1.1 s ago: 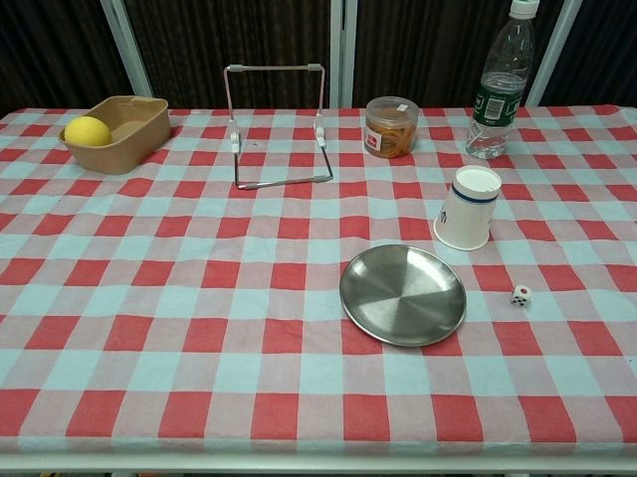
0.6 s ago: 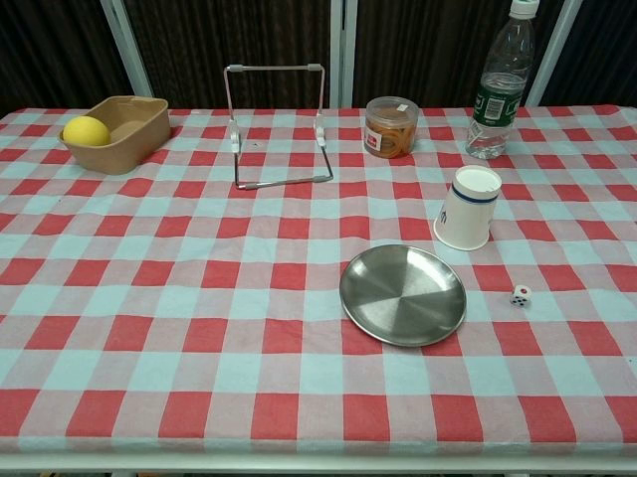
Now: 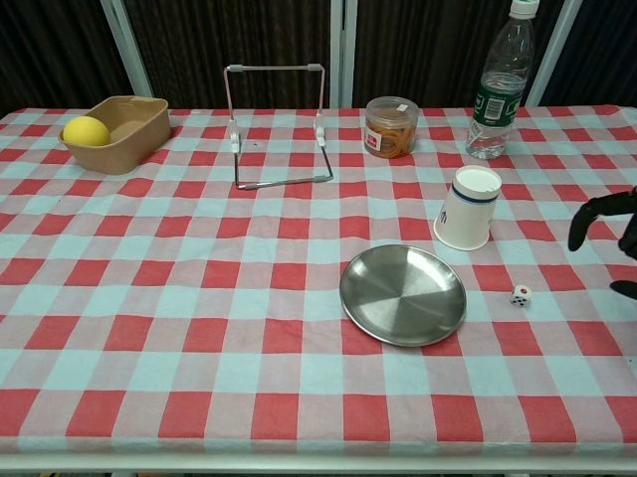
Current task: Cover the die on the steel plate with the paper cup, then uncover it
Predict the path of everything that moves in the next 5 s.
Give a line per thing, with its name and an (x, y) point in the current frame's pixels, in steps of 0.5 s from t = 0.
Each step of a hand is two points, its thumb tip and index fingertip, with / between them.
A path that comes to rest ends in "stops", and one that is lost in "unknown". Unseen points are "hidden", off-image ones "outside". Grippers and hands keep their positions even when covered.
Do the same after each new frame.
white die: (521, 296) (521, 296) (519, 293) (494, 285) (419, 289) (406, 299) (406, 299) (406, 299) (406, 299) (406, 299) hidden
white paper cup: (467, 209) (467, 209) (467, 209) (467, 209) (467, 209) (467, 209) (467, 209) (466, 208) (451, 217) (417, 244) (403, 268)
robot hand: (611, 285)/(573, 248) (541, 301)/(510, 272) (527, 303)/(504, 281) (501, 294)/(484, 278) (430, 289)/(404, 261) (446, 242)/(394, 161) (496, 182)/(475, 107) (493, 204)/(474, 150) (474, 212)/(450, 174) (446, 241)/(411, 196) (430, 265)/(393, 224)

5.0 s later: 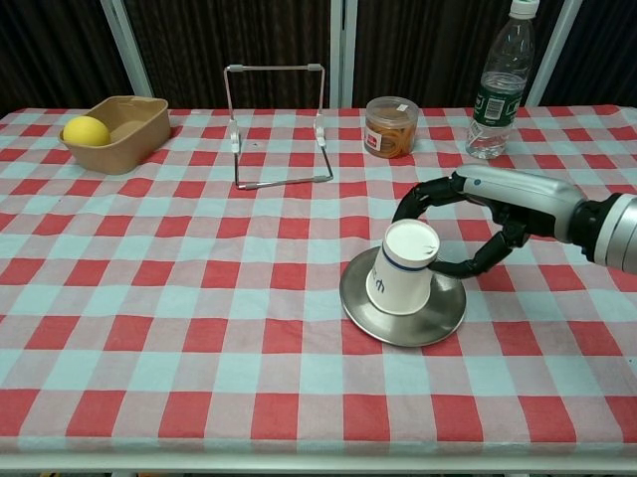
white paper cup: (403, 268) (394, 280) (394, 279) (393, 281) (395, 275) (395, 280) (397, 278) (391, 290) (393, 281) (411, 223) (464, 182)
round steel plate: (403, 295) (403, 295) (402, 293) (399, 290) (395, 291) (395, 291) (395, 291) (393, 299) (392, 296) (393, 289) (393, 287)
robot hand: (430, 265)/(393, 224) (422, 276)/(382, 236) (422, 275)/(383, 235) (422, 277)/(382, 236) (423, 270)/(385, 231) (424, 275)/(383, 236) (426, 273)/(386, 234) (422, 285)/(379, 244) (423, 276)/(382, 236) (444, 221)/(408, 176) (492, 180)/(468, 138)

